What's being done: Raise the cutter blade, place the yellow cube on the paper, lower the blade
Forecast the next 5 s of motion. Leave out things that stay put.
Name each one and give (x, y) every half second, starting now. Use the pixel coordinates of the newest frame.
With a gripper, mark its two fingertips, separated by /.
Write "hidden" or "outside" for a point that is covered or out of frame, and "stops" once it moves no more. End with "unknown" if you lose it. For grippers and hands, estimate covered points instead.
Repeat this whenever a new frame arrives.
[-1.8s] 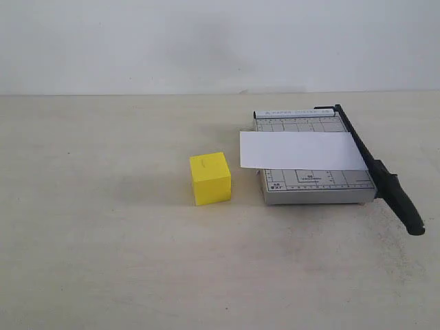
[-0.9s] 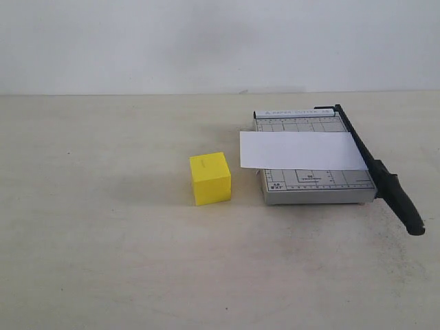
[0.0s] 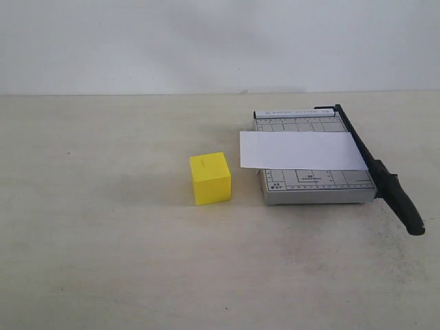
black cutter blade arm: (385, 179) (385, 179) (385, 179) (385, 179) (386, 173) (392, 141) stops
robot's right gripper: outside outside (414, 169)/outside (407, 192)/(426, 195) (412, 182)/(429, 185) (436, 124)/outside (436, 118)/outside (438, 120)/outside (438, 119)/outside (421, 100)/outside outside

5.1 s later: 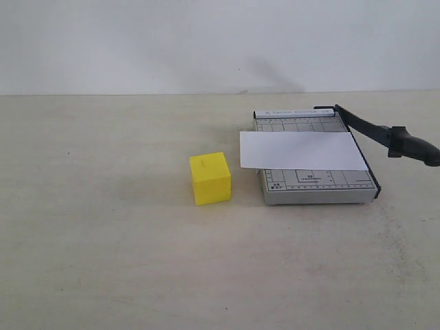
robot's left gripper: outside outside outside outside outside outside outside outside (72, 57)/(75, 57) (258, 127)/(260, 128) (281, 147)/(283, 148)

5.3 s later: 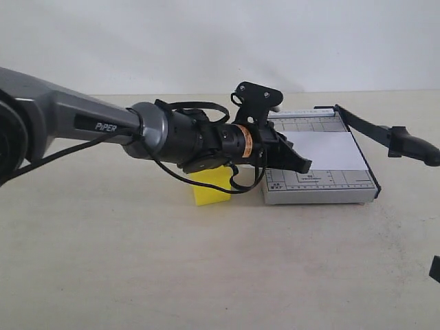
white paper strip: (301, 151) (318, 156) (321, 154) (323, 153) stops
robot's left gripper: (289, 148)/(291, 149) (299, 159)/(301, 160) (308, 156)/(310, 157) (314, 141)/(317, 142) (317, 109)/(320, 110) (202, 93)/(204, 95) outside (15, 219)/(19, 219) (155, 122)/(158, 122) (181, 149)/(197, 146) (193, 148)/(218, 144)

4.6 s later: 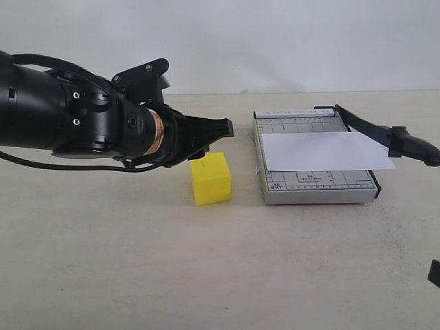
yellow cube: (210, 179) (210, 179) (210, 179) (210, 179) (210, 179) (206, 178) (195, 174) (203, 164) (289, 124) (330, 124) (331, 129)
robot's left gripper: (190, 149)/(210, 145) (183, 151)/(213, 146) (188, 150)/(228, 144) (176, 149)/(235, 140) (177, 155)/(236, 150) (173, 179)/(230, 178) (165, 171)/(220, 174) (188, 151)/(222, 167) (287, 93)/(318, 118) (321, 106)/(353, 126) (319, 118)/(350, 138)

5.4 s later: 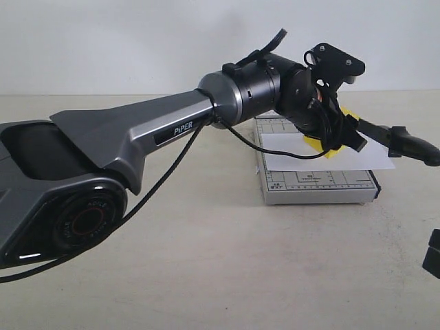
robot's left gripper: (319, 117)/(349, 138) (316, 115)/(353, 140) (317, 86)/(358, 111) (336, 107)/(339, 108) outside outside outside outside (16, 241)/(18, 245) (17, 242)/(20, 245) outside

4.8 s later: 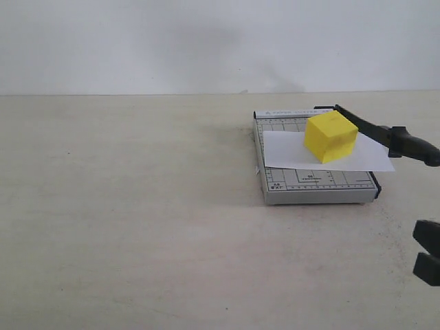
black cutter blade arm: (393, 139) (393, 139) (393, 139) (393, 139) (391, 150) (387, 168) (386, 173) (385, 178) stops
robot's right gripper: outside outside outside (437, 121)/outside (438, 141)/outside (418, 186)/(434, 186) (413, 201)/(427, 202) (407, 232)/outside outside outside outside

